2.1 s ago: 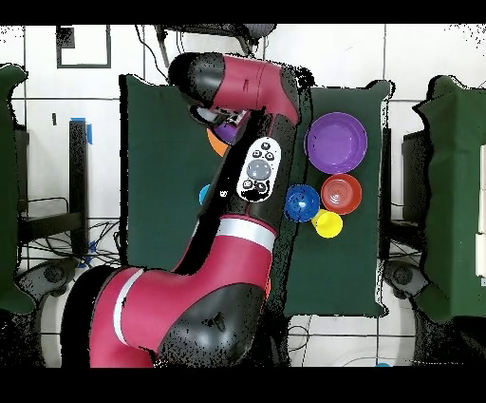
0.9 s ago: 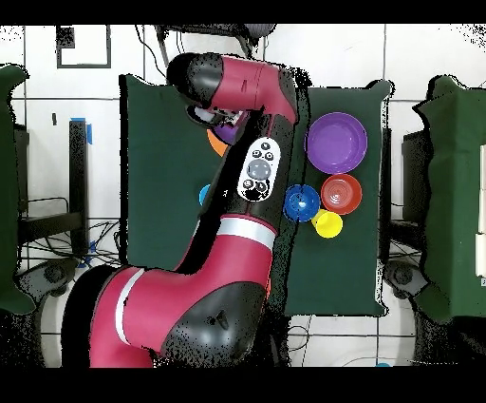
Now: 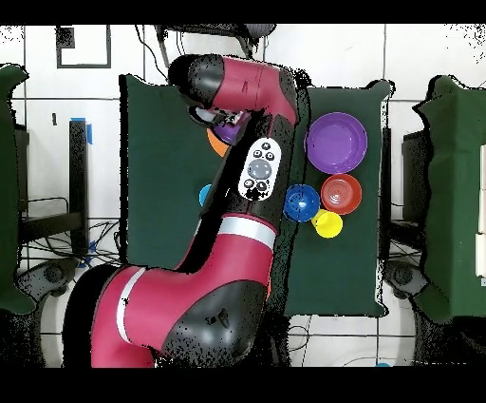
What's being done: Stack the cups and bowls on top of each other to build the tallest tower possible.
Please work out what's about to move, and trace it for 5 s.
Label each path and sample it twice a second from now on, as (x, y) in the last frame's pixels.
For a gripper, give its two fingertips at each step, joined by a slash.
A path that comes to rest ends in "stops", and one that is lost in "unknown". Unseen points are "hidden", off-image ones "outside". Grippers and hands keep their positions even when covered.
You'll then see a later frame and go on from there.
gripper: (225, 112)/(238, 121) (226, 111)/(238, 120) (226, 110)/(238, 119) (226, 104)/(238, 113) (231, 96)/(244, 106) (261, 102)/(274, 113) (288, 120)/(300, 131) (309, 134)/(322, 145) (328, 155)/(341, 165) (328, 180)/(340, 190) (322, 194)/(333, 203)

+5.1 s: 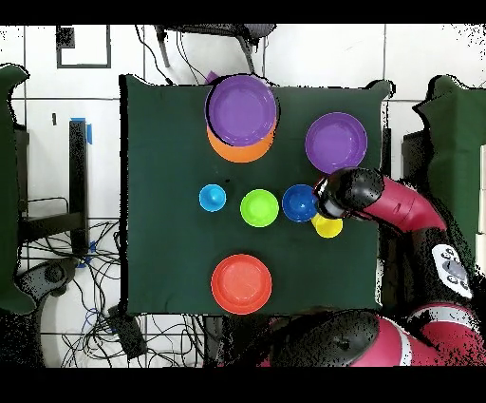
red cup: hidden hidden hidden hidden (341, 194) (342, 193) (346, 196) (347, 198) (349, 202) (352, 198) (351, 174)
gripper: (321, 194)/(333, 203) (320, 190)/(332, 198) (314, 191)/(326, 198) (314, 192)/(326, 198) (315, 191)/(327, 197) (319, 193)/(325, 197) (328, 189)/(328, 189) (330, 188)/(330, 188) (331, 193)/(331, 193) (333, 188)/(333, 188) (332, 164)/(332, 164)

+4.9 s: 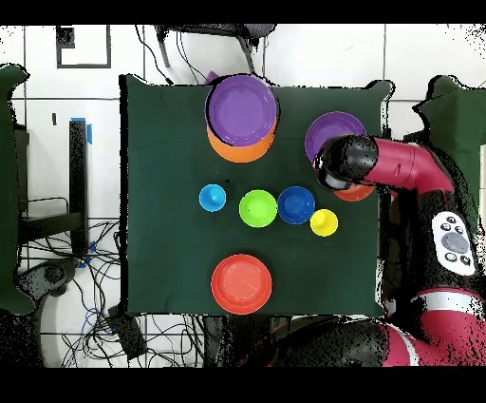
red cup: (353, 179) (344, 151) (327, 123) (298, 104) (275, 101) (263, 108) (250, 118) hidden hidden hidden hidden
gripper: (333, 169)/(333, 169) (324, 141)/(324, 141) (304, 112)/(304, 112) (276, 94)/(276, 94) (253, 94)/(253, 94) (242, 104)/(242, 104) (235, 116)/(235, 116) (225, 123)/(225, 123) stops

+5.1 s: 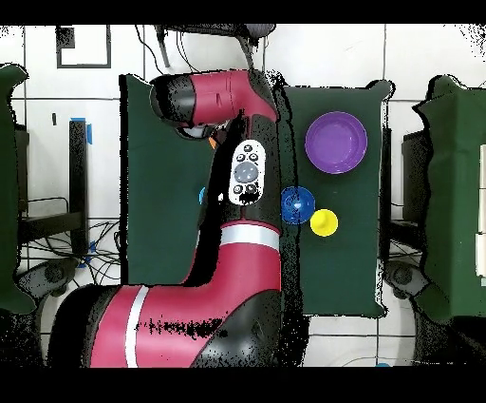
gripper: (224, 120)/(224, 120) (225, 116)/(225, 116) (224, 115)/(224, 115) (216, 109)/(230, 115) (212, 106)/(226, 112) (213, 104)/(228, 110) (221, 103)/(235, 110) (231, 102)/(245, 109) (230, 102)/(244, 109) (227, 104)/(241, 112) (220, 100)/(234, 108)

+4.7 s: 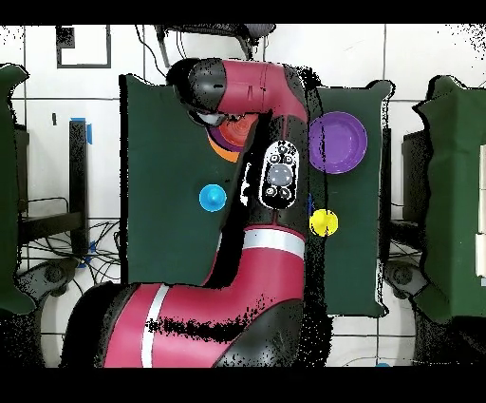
gripper: (224, 103)/(238, 111) (218, 99)/(232, 107) (217, 95)/(232, 103) (229, 96)/(244, 105) (262, 109)/(276, 120) (303, 136)/(314, 148) (317, 160)/(328, 172) (316, 184)/(327, 194) (336, 204)/(346, 216) (336, 219)/(347, 230) (304, 212)/(317, 221)

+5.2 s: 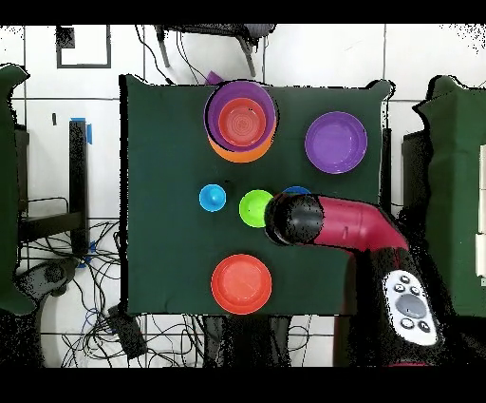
light blue cup: (213, 198) (213, 198) (213, 198) hidden (213, 197) (221, 194) (226, 191) (237, 187) hidden hidden hidden
gripper: (284, 208)/(297, 216) (250, 203)/(264, 210) (223, 199)/(236, 205) (216, 196)/(229, 203) (223, 196)/(235, 204) (232, 197)/(232, 197) (240, 196)/(240, 196) (249, 196)/(249, 196) (244, 201)/(244, 201) (247, 196)/(247, 196) (248, 189)/(248, 189)

